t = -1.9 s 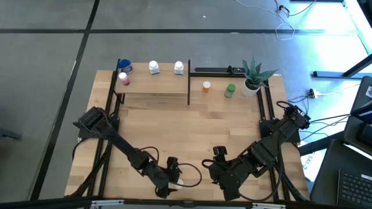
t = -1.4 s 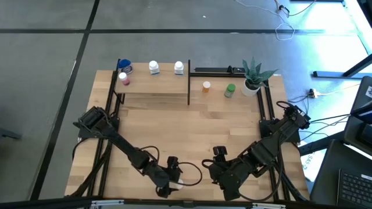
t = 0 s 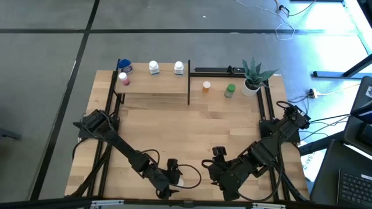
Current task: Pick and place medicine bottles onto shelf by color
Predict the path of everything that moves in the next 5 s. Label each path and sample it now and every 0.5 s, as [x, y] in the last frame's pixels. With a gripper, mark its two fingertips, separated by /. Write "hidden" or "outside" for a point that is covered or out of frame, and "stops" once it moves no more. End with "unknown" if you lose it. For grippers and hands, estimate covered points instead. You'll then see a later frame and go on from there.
yellow bottle with white cap: [178, 183] [179, 183] [179, 182] [179, 178] [173, 158] [163, 127] hidden hidden hidden hidden hidden
robot's left gripper: [183, 176]/[179, 191] [183, 178]/[180, 190] [183, 179]/[181, 188] [184, 176]/[182, 185] [179, 154]/[179, 163] [163, 115]/[166, 122] [144, 87]/[150, 91] [136, 77]/[143, 81] [138, 76]/[145, 79] [141, 79]/[148, 81] [141, 79]/[148, 82]
robot's right gripper: [212, 184]/[209, 171] [212, 184]/[209, 171] [212, 184]/[209, 171] [212, 184]/[209, 171] [208, 181]/[205, 168] [192, 140]/[195, 129] [188, 121]/[192, 110] [185, 123]/[188, 112] stops

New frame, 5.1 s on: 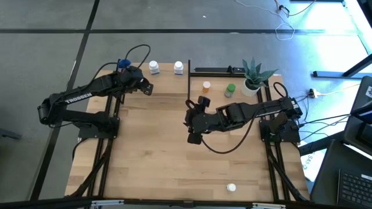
robot's left gripper: [141, 79]/[148, 82] [141, 79]/[148, 82] [139, 80]/[146, 83] [139, 80]/[146, 82] [138, 78]/[145, 79] [138, 77]/[145, 78] [139, 78]/[146, 79] [138, 78]/[147, 79] [136, 74]/[146, 76] [144, 81]/[151, 89] [152, 100]/[154, 112]

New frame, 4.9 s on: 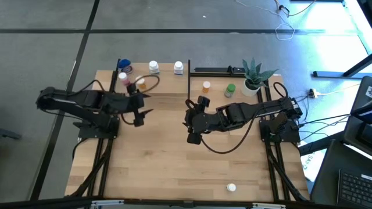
robot's left gripper: [152, 97]/[154, 109] [153, 107]/[155, 119] [153, 106]/[155, 119] [153, 106]/[155, 119] [156, 107]/[158, 119] [160, 106]/[162, 118] stops
robot's right gripper: [183, 123]/[186, 112] [184, 122]/[187, 112] [206, 99]/[214, 93] [222, 83]/[229, 78] [225, 80]/[233, 75] [229, 89]/[235, 83] [227, 87]/[233, 81] [227, 87]/[233, 81] [226, 87]/[232, 81] [226, 89]/[234, 81] [227, 91]/[233, 83]

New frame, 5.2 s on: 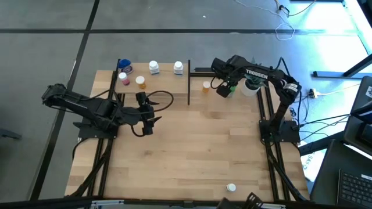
bottle with green cap: [230, 91] [230, 91] [230, 91] [229, 92] [227, 93] hidden hidden [187, 106] [184, 107] [186, 130] hidden
robot's left gripper: [160, 104]/[162, 116] [160, 104]/[162, 116] [160, 104]/[162, 116] [160, 104]/[162, 116] [160, 104]/[162, 116] [160, 104]/[162, 116] [160, 104]/[162, 116] [160, 104]/[163, 116] [158, 103]/[161, 115] [157, 104]/[159, 116] [149, 121]/[149, 133]
robot's right gripper: [228, 91]/[235, 83] [228, 91]/[234, 83] [228, 91]/[234, 84] [227, 92]/[232, 87] [226, 102]/[228, 96] [216, 117]/[217, 109] [203, 133]/[201, 124] [191, 106]/[190, 97] [192, 102]/[192, 93] [194, 133]/[190, 125] [187, 139]/[183, 132]

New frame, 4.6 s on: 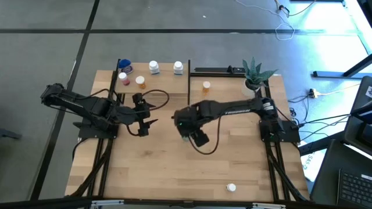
robot's left gripper: [157, 107]/[159, 119] [148, 122]/[147, 134] [148, 123]/[146, 136] [148, 123]/[146, 136] [148, 123]/[146, 136] [148, 123]/[146, 136] [152, 122]/[151, 135] [167, 127]/[166, 139] [175, 129]/[175, 140] [176, 127]/[177, 138] [176, 126]/[178, 137]
robot's right gripper: [191, 135]/[187, 128] [186, 139]/[182, 132] [186, 139]/[182, 132] [186, 138]/[182, 128] [187, 139]/[183, 129] [190, 133]/[188, 122] [199, 119]/[198, 106] [203, 118]/[202, 105] [207, 126]/[204, 113] [208, 130]/[204, 118] [202, 130]/[198, 117]

